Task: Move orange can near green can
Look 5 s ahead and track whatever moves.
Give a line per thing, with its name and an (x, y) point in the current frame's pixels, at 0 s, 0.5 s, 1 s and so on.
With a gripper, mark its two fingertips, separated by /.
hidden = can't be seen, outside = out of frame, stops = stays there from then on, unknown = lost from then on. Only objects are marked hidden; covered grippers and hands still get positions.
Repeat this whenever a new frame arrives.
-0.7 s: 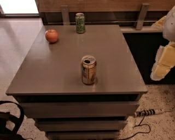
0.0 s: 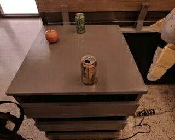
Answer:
robot gripper: (150, 78)/(149, 28) (135, 84)/(135, 41) (125, 85)/(126, 44) (117, 83)/(119, 42) (112, 80)/(114, 41) (105, 79)/(107, 43) (101, 78)/(102, 44) (97, 78)/(98, 46) (92, 78)/(94, 51) (84, 73)/(83, 58) (81, 72)/(81, 58)

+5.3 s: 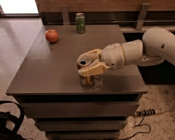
orange can: (86, 71) (90, 58) (94, 45) (98, 32) (101, 19) (100, 16) (97, 14) (94, 16) (93, 21) (92, 26) (92, 28)
robot gripper: (80, 72)/(79, 59) (84, 57)/(84, 46) (89, 42)/(89, 33) (93, 28)/(93, 21) (95, 14)/(97, 8) (94, 11)/(96, 5) (91, 9)/(93, 4) (88, 12)/(90, 7) (87, 17)/(89, 12) (87, 21)/(89, 16) (86, 23)/(89, 18)

